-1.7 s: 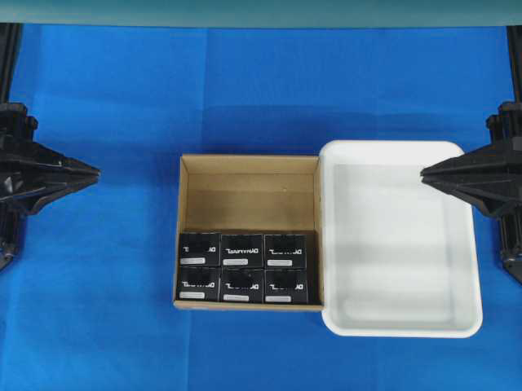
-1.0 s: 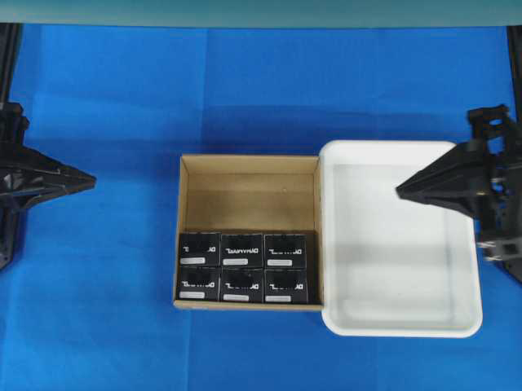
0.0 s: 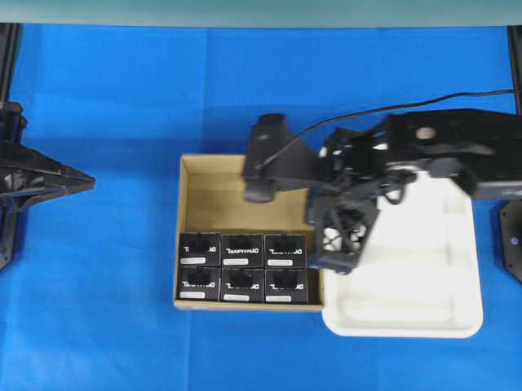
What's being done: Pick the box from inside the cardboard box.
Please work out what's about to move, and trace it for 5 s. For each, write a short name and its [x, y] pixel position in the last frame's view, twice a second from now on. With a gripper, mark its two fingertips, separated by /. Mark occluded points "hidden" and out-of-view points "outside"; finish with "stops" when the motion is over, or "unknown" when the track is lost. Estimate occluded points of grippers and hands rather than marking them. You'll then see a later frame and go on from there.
small black box with white label: [285, 251] [285, 251] [285, 251] [285, 251] [285, 251] [285, 251] [285, 250] [286, 235] [288, 214] [288, 206] [288, 204]
robot's right gripper: [310, 226]/[310, 224] [289, 231]/[289, 227] [288, 258]/[286, 200] [279, 269]/[277, 218] [279, 268]/[278, 220] [276, 272]/[275, 224] [279, 269]/[278, 221] [279, 247]/[280, 200] [281, 224]/[281, 177] [281, 217]/[280, 170] [269, 211]/[266, 161]

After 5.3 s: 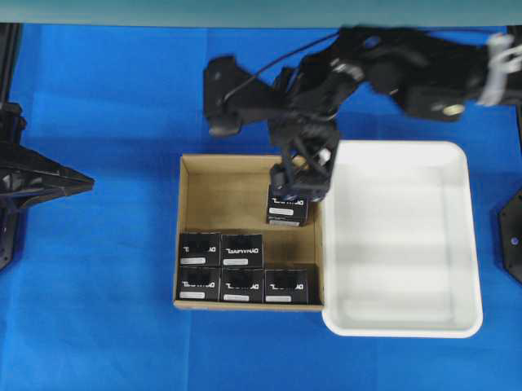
small black box with white label: [288, 204] [288, 204] [288, 204] [288, 204] [288, 204] [288, 204] [288, 204] [288, 204] [288, 201] [298, 174] [348, 132]
robot's right gripper: [275, 199]/[270, 145] [316, 167]/[313, 102] [312, 189]/[307, 125] [285, 223]/[281, 166] [279, 230]/[278, 178] [279, 227]/[280, 177] [283, 228]/[285, 180] [280, 230]/[283, 182] [280, 225]/[281, 194] [294, 192]/[294, 156] [352, 156]/[353, 119]

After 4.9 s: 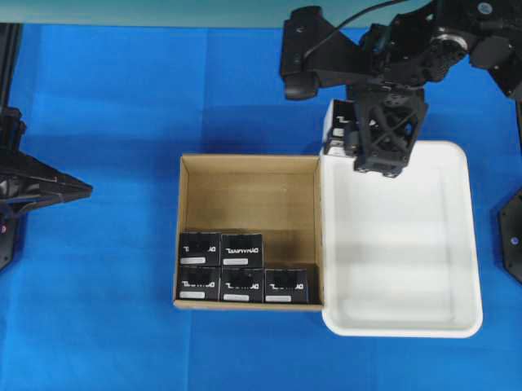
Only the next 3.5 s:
small black box with white label: [347, 129] [353, 151] [358, 174] [359, 180] stops
robot's right gripper: [348, 155]/[349, 117] [368, 182]/[365, 148] [359, 198]/[357, 167] [353, 201]/[351, 171] [356, 208]/[353, 164] [348, 201]/[348, 154] [364, 174]/[366, 120] [376, 165]/[380, 108]

